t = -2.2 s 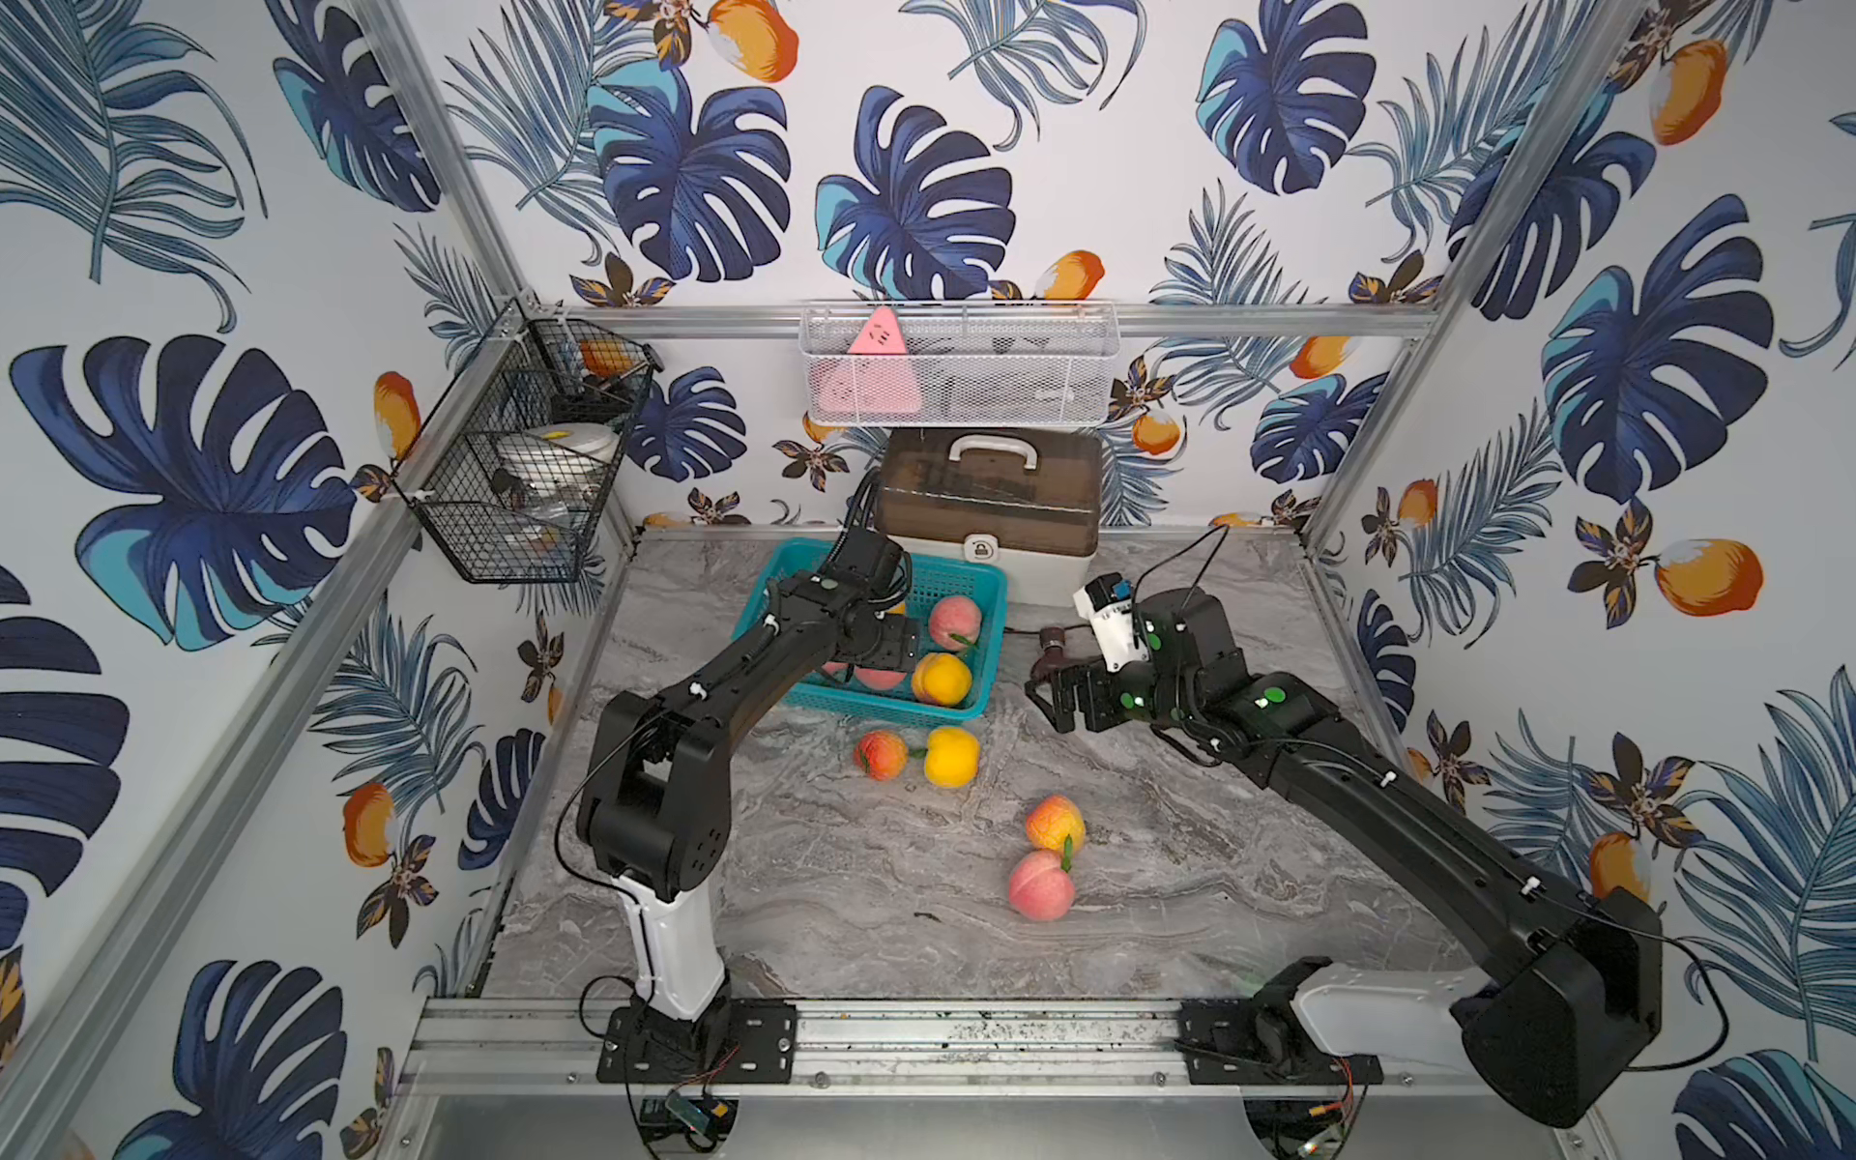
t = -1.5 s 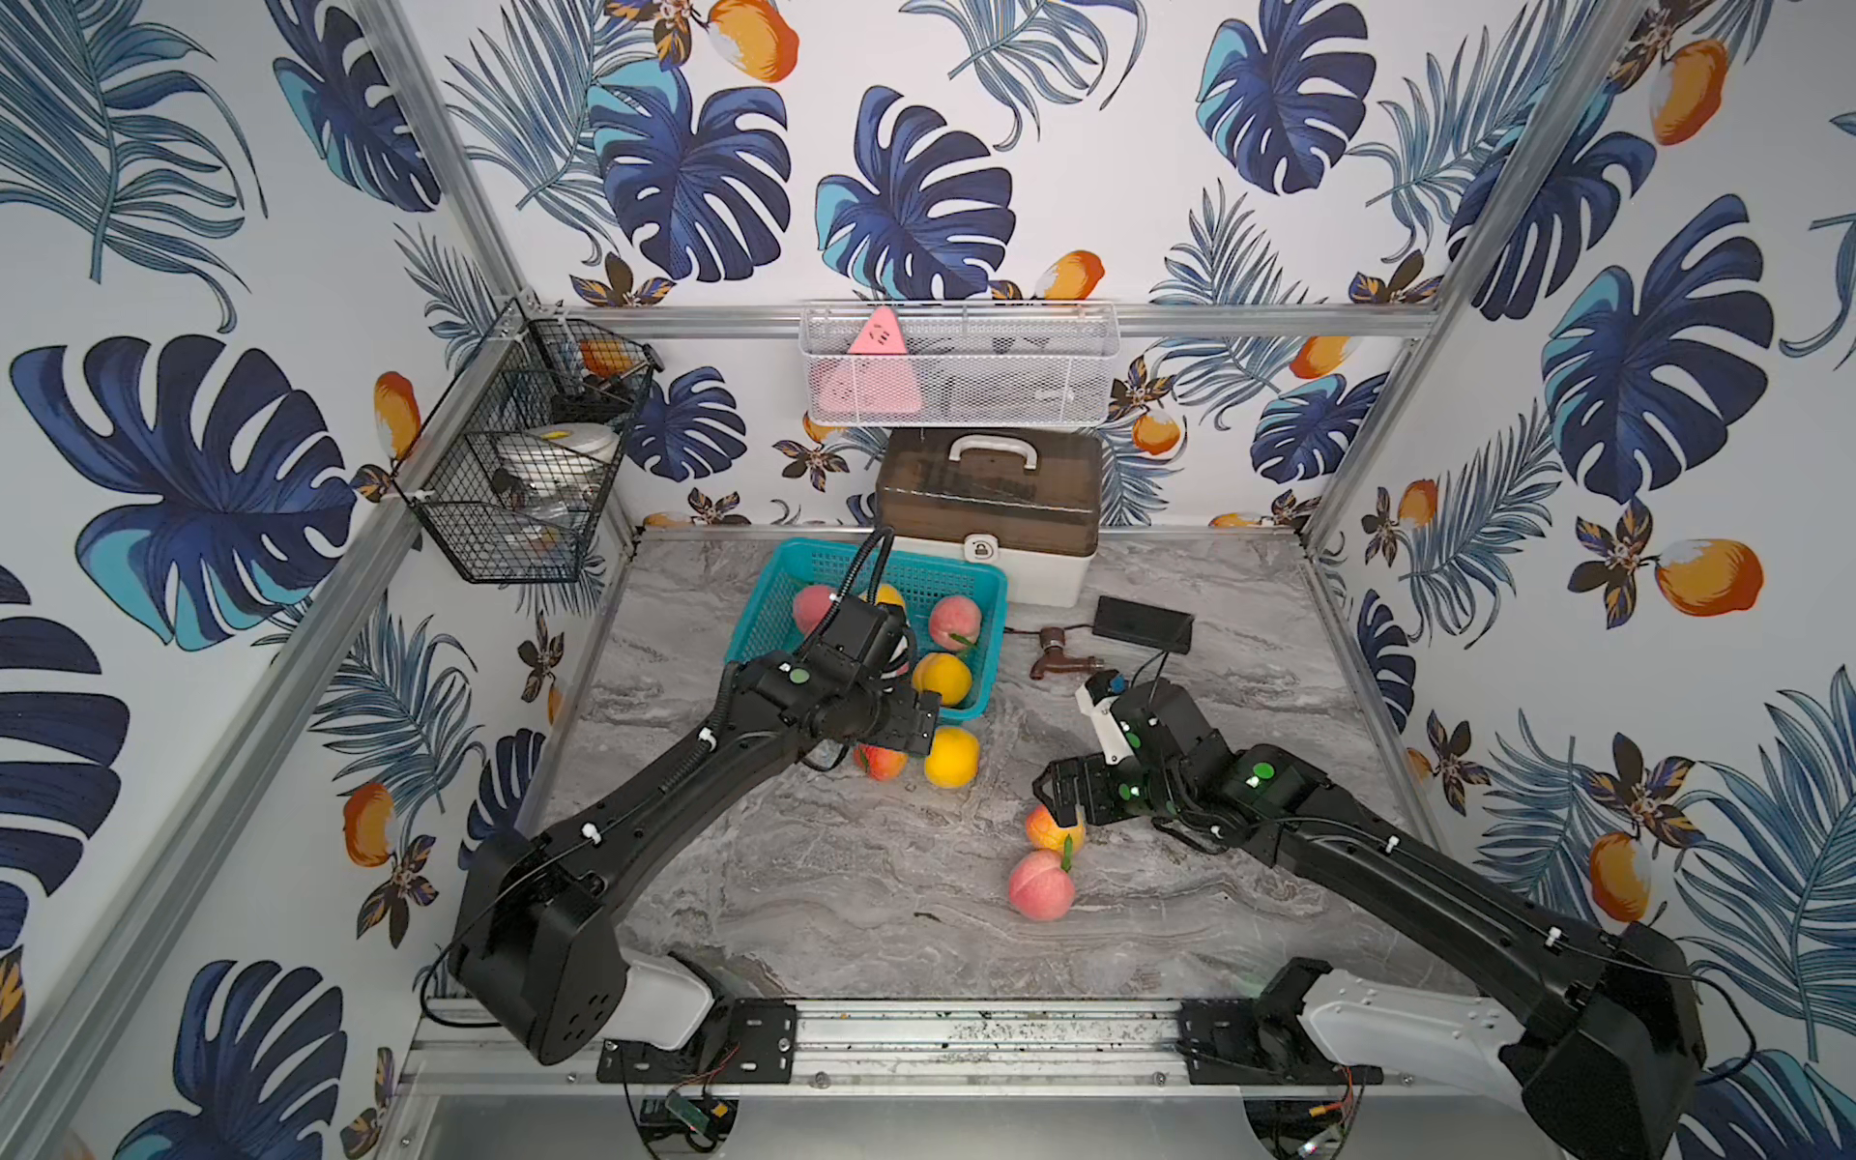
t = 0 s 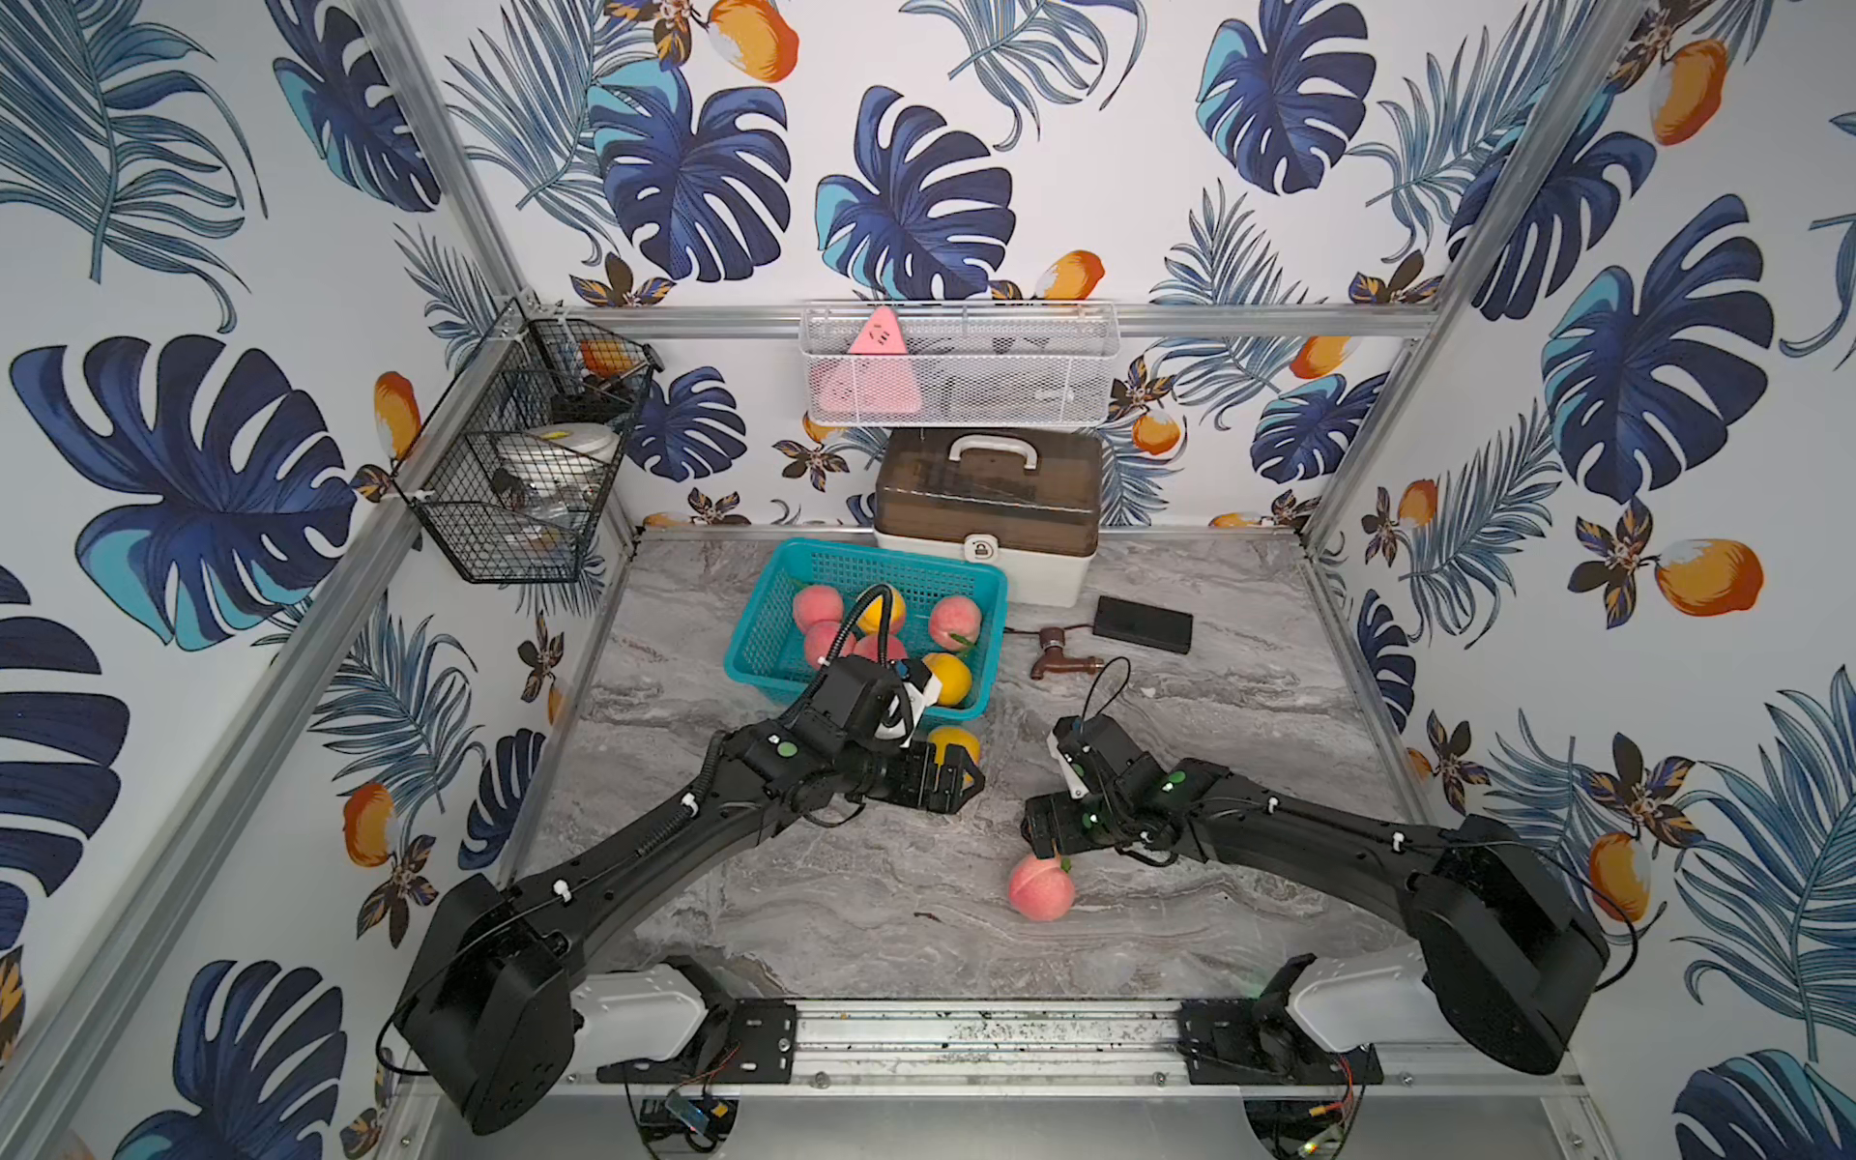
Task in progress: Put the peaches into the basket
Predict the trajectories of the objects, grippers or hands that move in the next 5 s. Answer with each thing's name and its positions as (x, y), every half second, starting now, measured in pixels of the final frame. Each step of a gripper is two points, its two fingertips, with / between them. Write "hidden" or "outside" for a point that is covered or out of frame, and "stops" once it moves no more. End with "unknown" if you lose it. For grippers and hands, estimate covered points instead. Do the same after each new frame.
orange-red peach: hidden hidden hidden hidden (1041, 777) (1038, 775) (1034, 771) (1032, 768) (1032, 768) (1031, 766) (1010, 743)
robot's left gripper: (922, 774)/(984, 785) (923, 775)/(985, 786) (927, 770)/(989, 780) (930, 763)/(992, 773) (942, 766)/(1001, 770) (962, 762)/(1018, 762) (973, 764)/(1028, 763) (990, 764)/(1043, 759) (1007, 772)/(1054, 767) (1016, 771)/(1053, 766) (1009, 749)/(1046, 747)
robot's right gripper: (1024, 831)/(1085, 820) (1026, 835)/(1080, 823) (1034, 832)/(1070, 823) (1031, 817)/(1069, 806) (1024, 797)/(1059, 781) (1012, 803)/(1040, 776) (1007, 791)/(1035, 760) (1002, 786)/(1029, 754) (1000, 786)/(1027, 754) (999, 785)/(1025, 753) (991, 781)/(1035, 732)

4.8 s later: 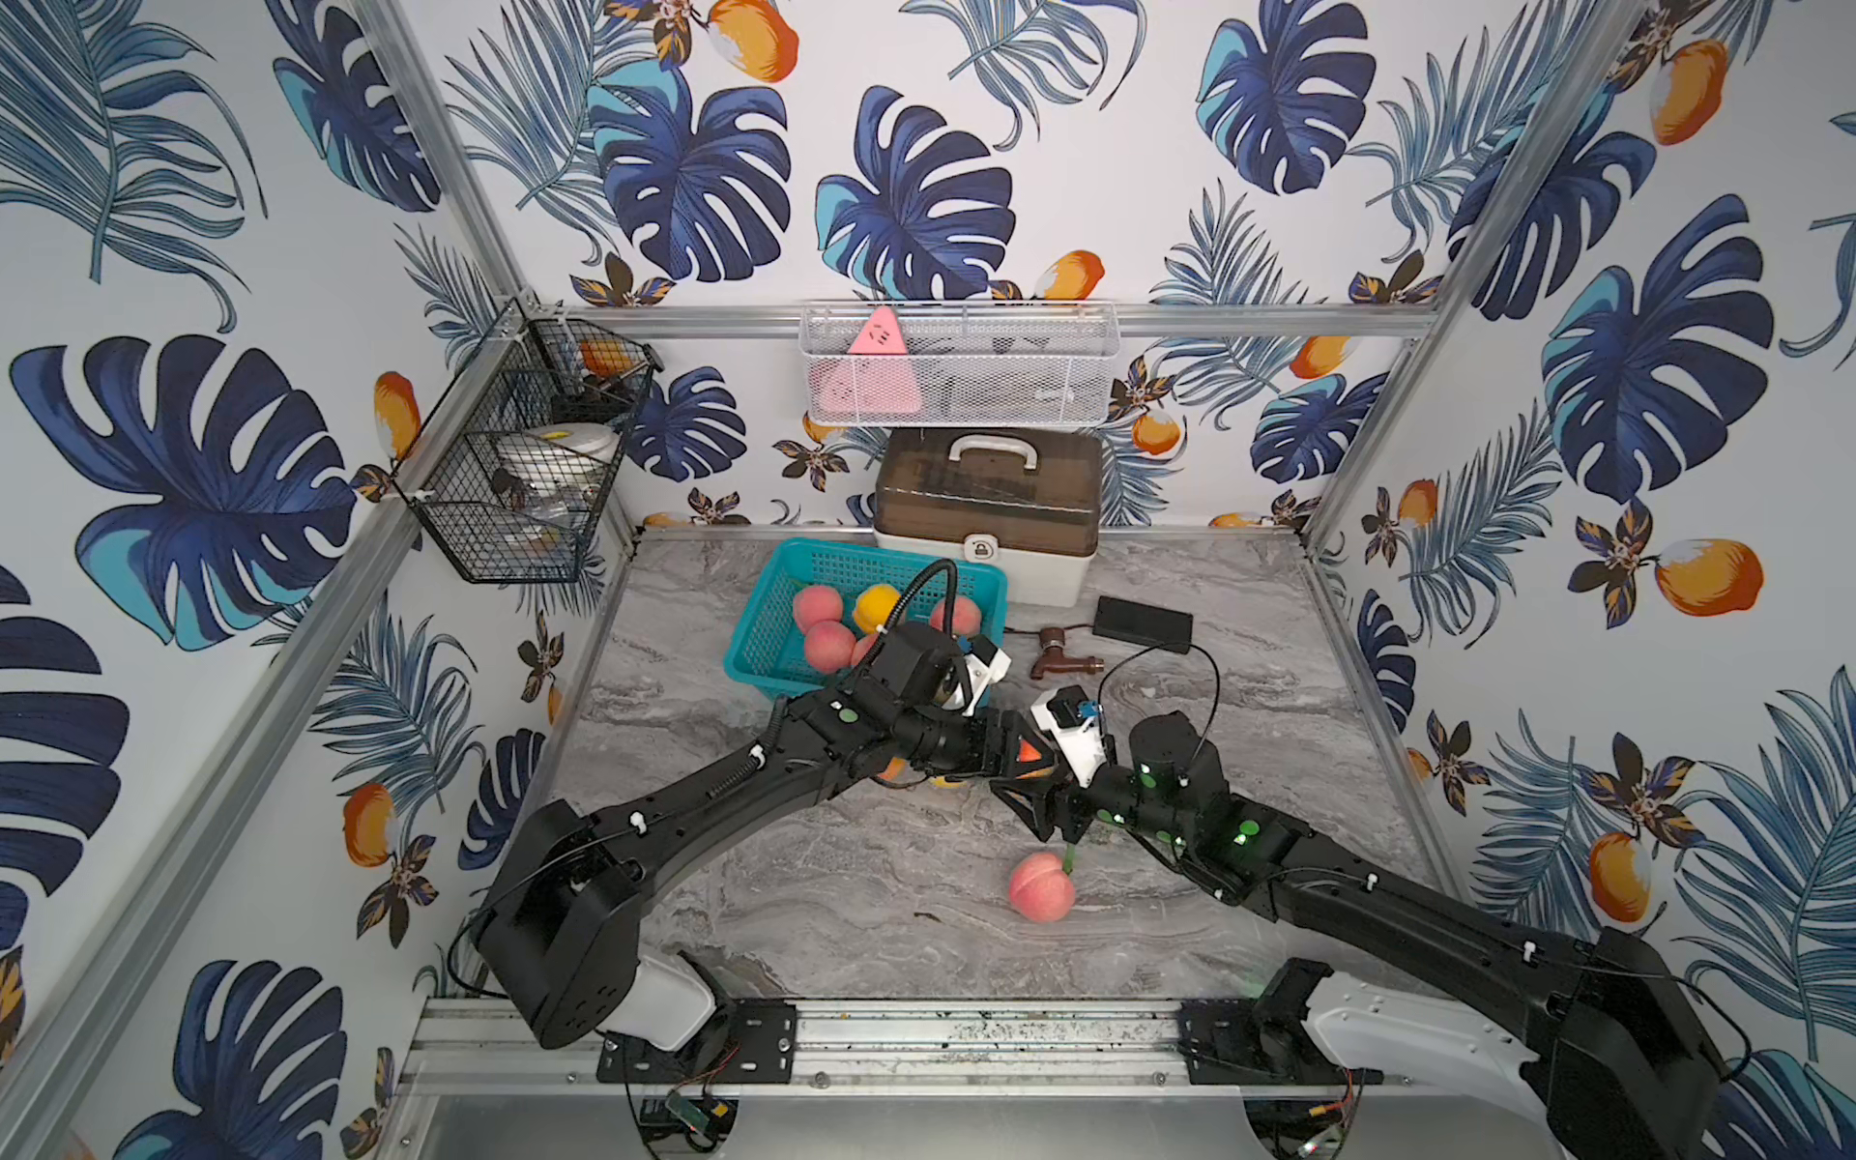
orange-red peach: (1030, 763) (981, 713) (930, 664) (868, 632) (823, 645) (807, 651) (797, 656) (793, 660) hidden hidden (800, 667)
robot's left gripper: (1015, 764)/(1052, 761) (976, 710)/(1013, 703) (917, 650)/(961, 648) (852, 625)/(897, 625) (803, 638)/(849, 638) (778, 641)/(823, 644) (774, 648)/(819, 650) (772, 657)/(816, 659) stops
robot's right gripper: (992, 785)/(1028, 742) (993, 757)/(1043, 710) (984, 718)/(1037, 676) (984, 705)/(1038, 666) (980, 711)/(1034, 679) (988, 711)/(1042, 679) (995, 711)/(1049, 680) (999, 711)/(1055, 680) (1001, 712)/(1057, 681) stops

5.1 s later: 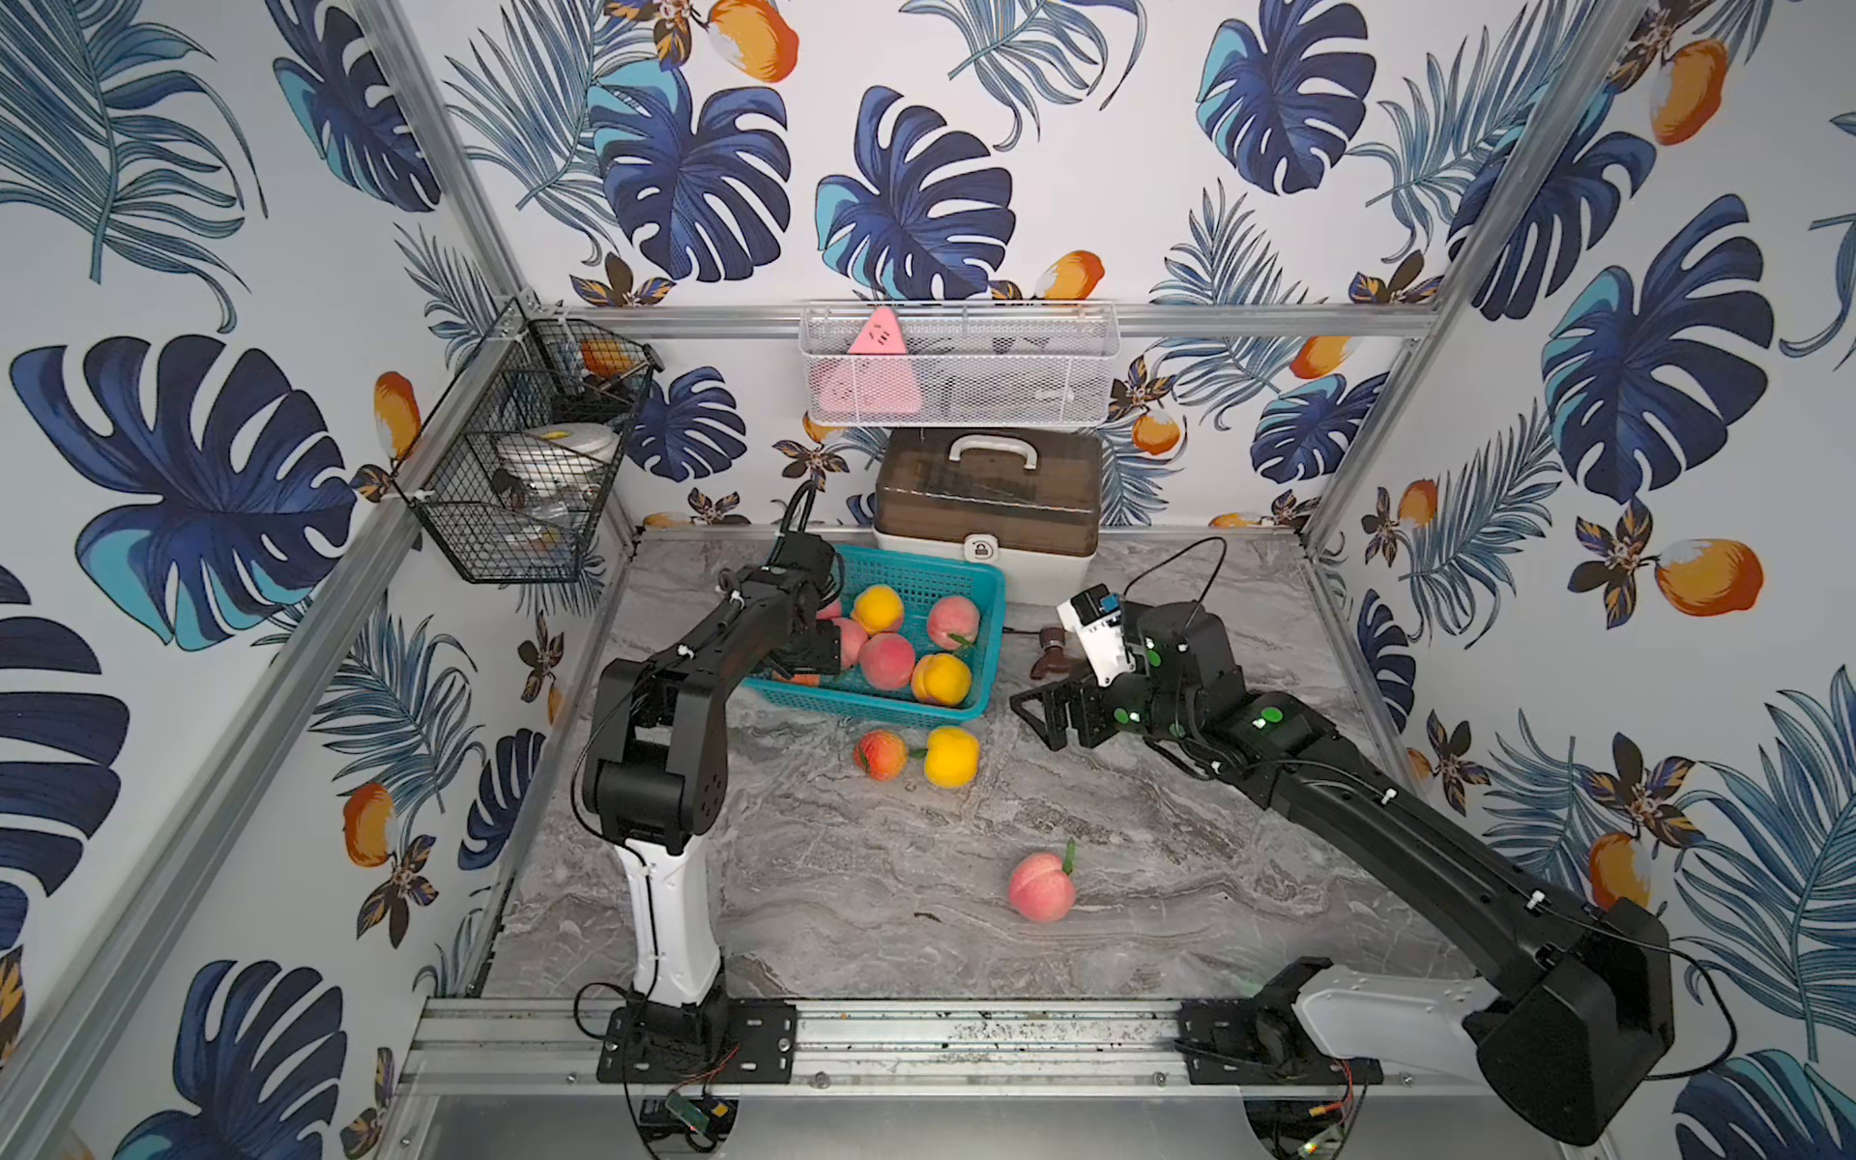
pink peach with green leaf: (1041, 887) (1041, 887) (1041, 887) (1041, 887) (1041, 887) (1041, 887) (1040, 887) (1038, 887) (1036, 855) (1018, 806) (1006, 772)
robot's left gripper: (766, 664)/(821, 664) (766, 685)/(834, 682) (802, 714)/(874, 714) (849, 762)/(912, 761) (872, 782)/(932, 781) (896, 799)/(953, 798) (904, 812)/(960, 812) (906, 812)/(960, 811) (908, 809)/(962, 807) (930, 794)/(979, 788) (957, 754)/(1001, 740)
robot's right gripper: (1012, 701)/(1070, 672) (1021, 715)/(1079, 695) (1015, 801)/(1080, 781) (1018, 846)/(1085, 827) (1022, 872)/(1087, 853) (1016, 889)/(1079, 870) (1011, 896)/(1069, 877) (1015, 894)/(1061, 879) (1014, 872)/(1057, 852) (995, 828)/(1034, 793) (983, 793)/(1021, 751)

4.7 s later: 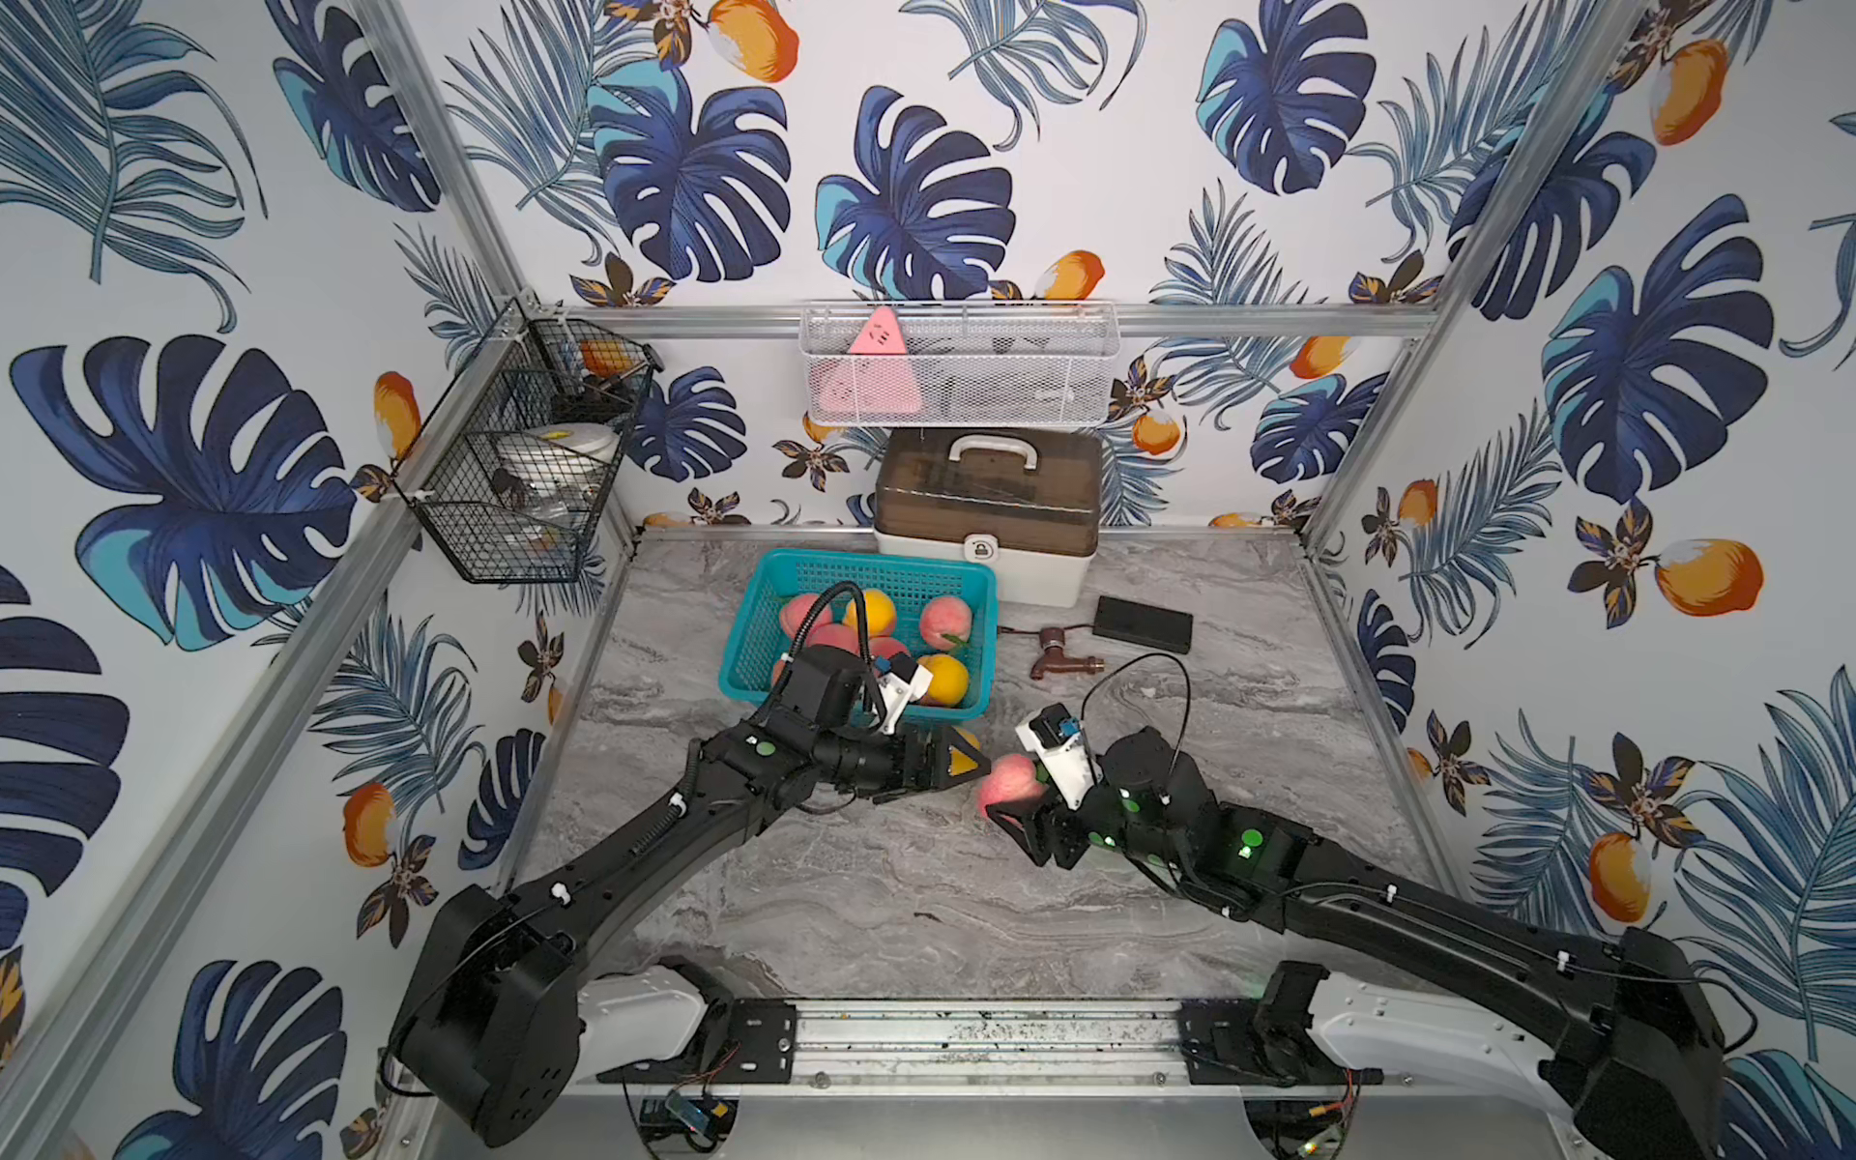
pink peach with green leaf: (1009, 786) (1003, 763) (1003, 754) (1003, 754) (1003, 742) (966, 687) (937, 632) hidden hidden hidden hidden
robot's left gripper: (943, 780)/(990, 769) (960, 756)/(1003, 741) (983, 772)/(1026, 757) (995, 769)/(1028, 757) (987, 738)/(1026, 732) (945, 690)/(992, 689) (917, 641)/(966, 643) (892, 620)/(941, 621) (888, 601)/(937, 606) (887, 608)/(935, 614) (887, 614)/(934, 621)
robot's right gripper: (989, 810)/(1027, 770) (981, 786)/(1020, 743) (978, 779)/(1016, 736) (978, 776)/(1017, 734) (968, 773)/(1024, 716) (982, 754)/(1039, 699) (988, 748)/(1043, 699) (981, 745)/(1035, 704) (987, 728)/(1042, 695) stops

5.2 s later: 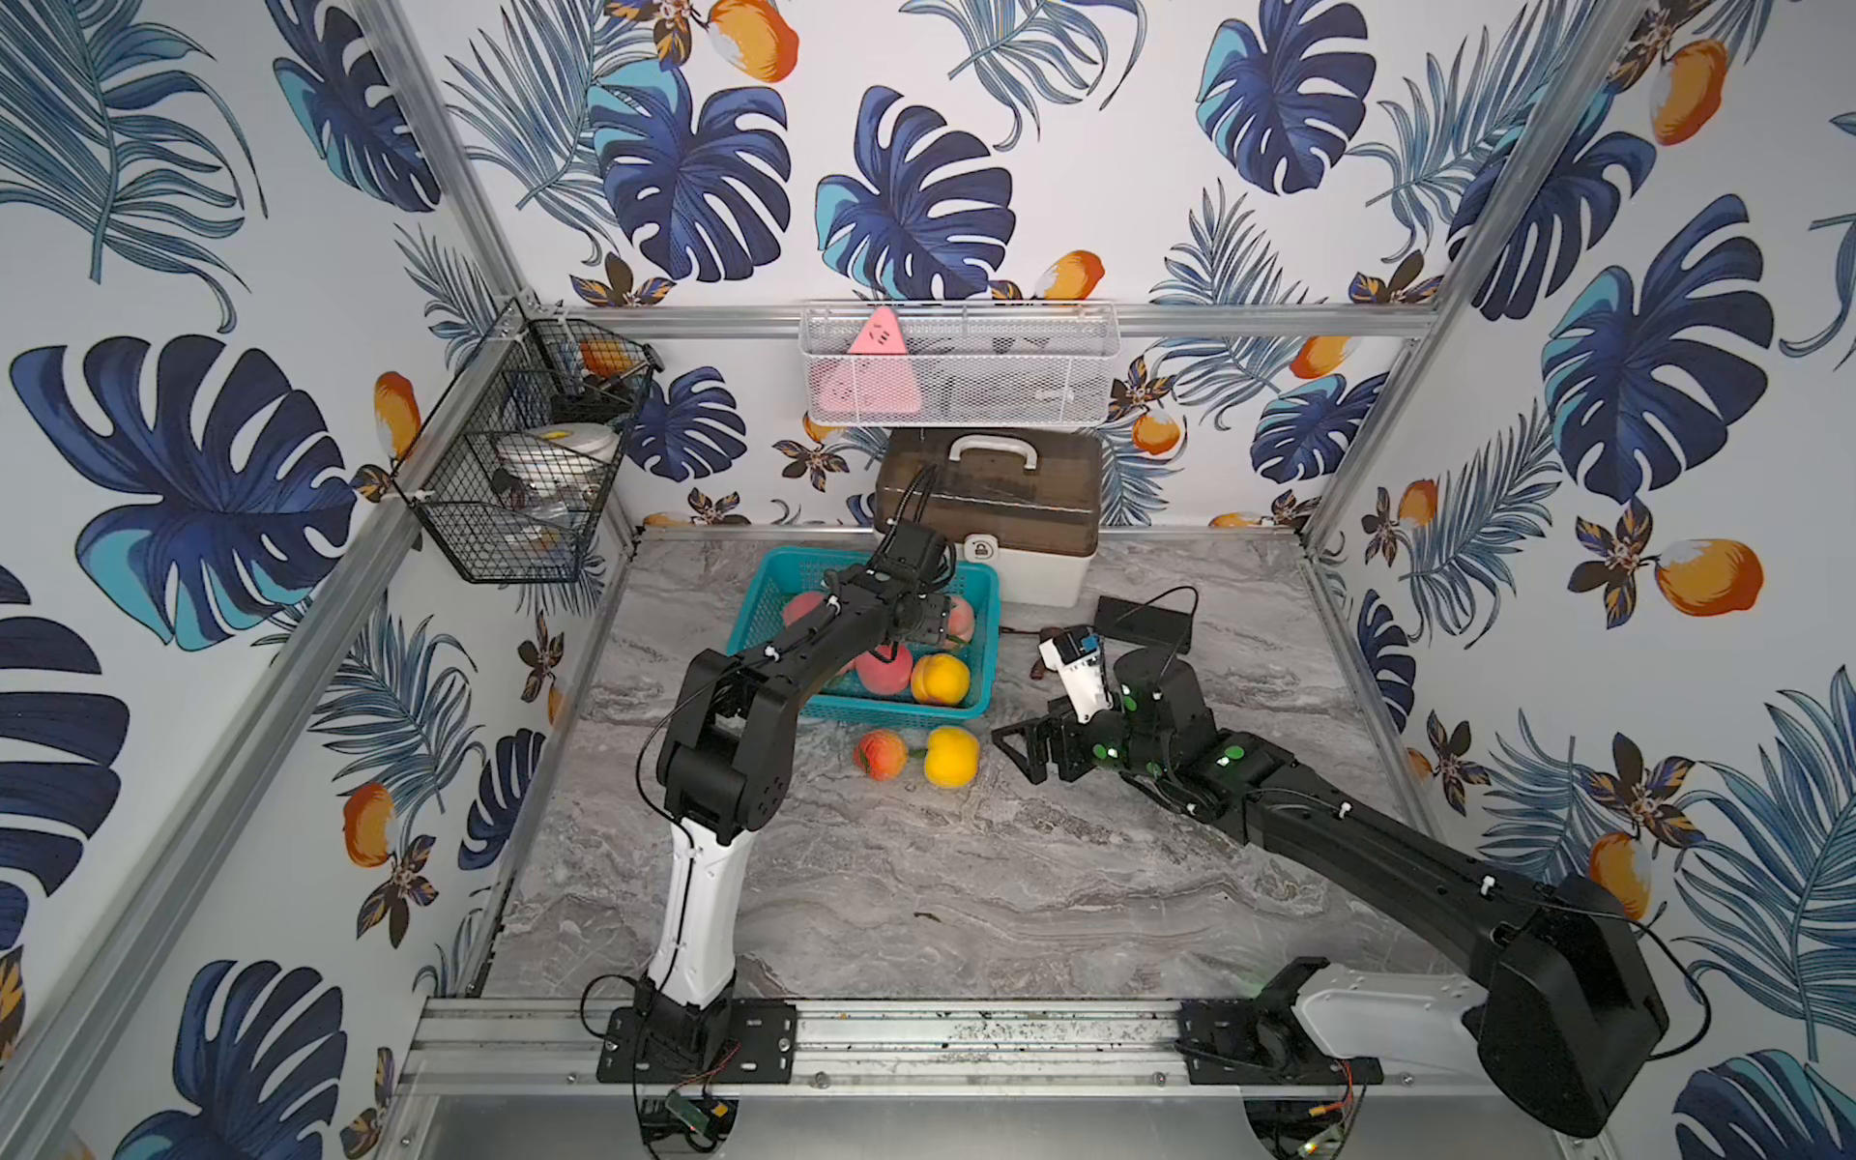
robot's left gripper: (887, 615)/(933, 622) (886, 610)/(936, 618) (881, 611)/(934, 619) (869, 629)/(931, 638) (855, 685)/(926, 695) (847, 718)/(918, 726) (848, 725)/(918, 732) (850, 718)/(918, 722) (847, 717)/(914, 718) (850, 715)/(916, 715) (884, 726)/(946, 726)
robot's right gripper: (994, 735)/(1048, 708) (998, 735)/(1051, 708) (1004, 738)/(1058, 712) (1005, 745)/(1060, 723) (979, 771)/(1031, 752) (942, 775)/(993, 753) (931, 763)/(986, 744) (926, 766)/(980, 748) (929, 767)/(973, 751) (953, 784)/(995, 764) (972, 784)/(1012, 752)

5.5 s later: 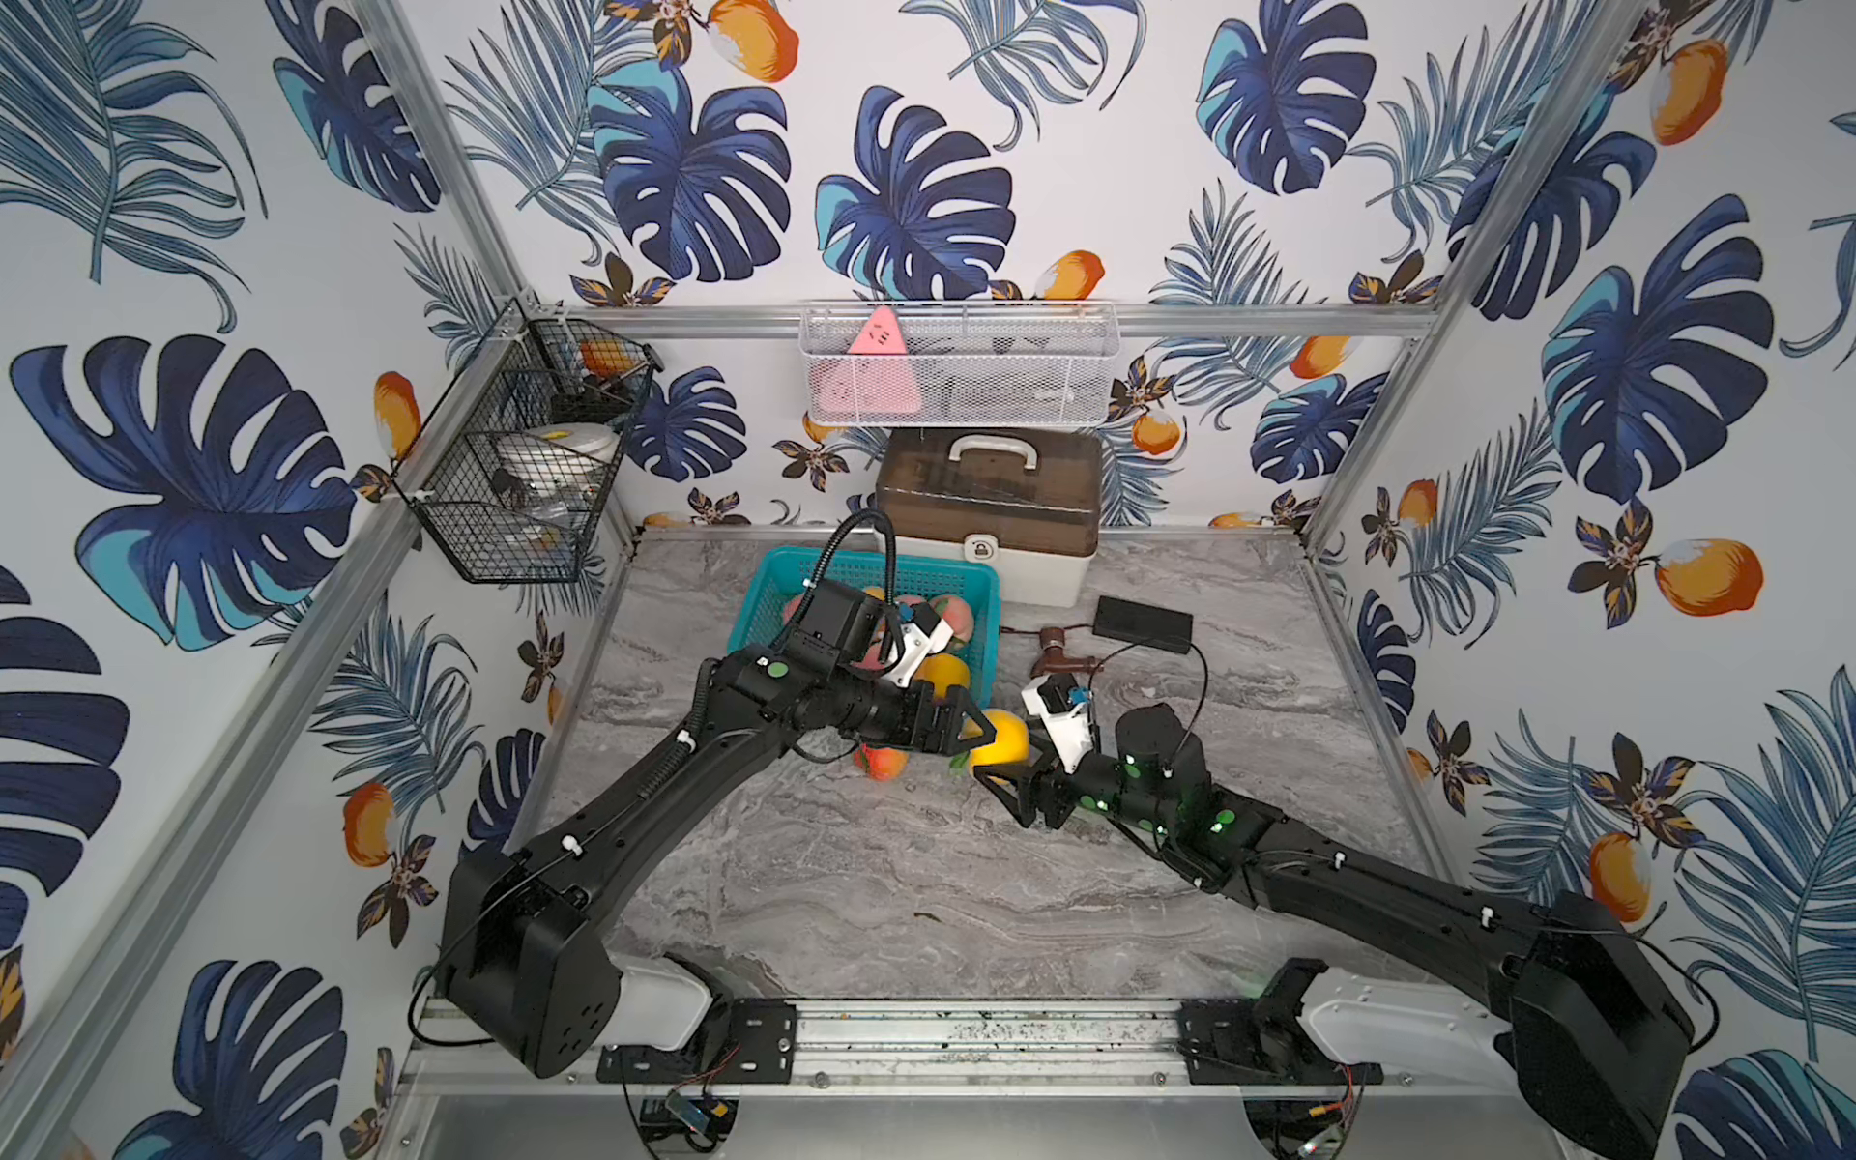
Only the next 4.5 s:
yellow peach: (998, 739) (1001, 739) (1001, 739) (998, 737) (975, 718) (923, 684) (891, 637) hidden hidden hidden
robot's left gripper: (939, 733)/(994, 738) (965, 739)/(1017, 739) (980, 743)/(1025, 741) (980, 741)/(1020, 739) (954, 717)/(997, 715) (903, 680)/(950, 673) (868, 627)/(917, 620) (843, 606)/(894, 601) (828, 593)/(879, 588) (815, 592)/(865, 587)
robot's right gripper: (976, 770)/(1014, 731) (979, 770)/(1017, 728) (977, 767)/(1015, 726) (974, 766)/(1014, 722) (980, 749)/(1029, 708) (978, 735)/(1030, 698) (973, 723)/(1026, 685) stops

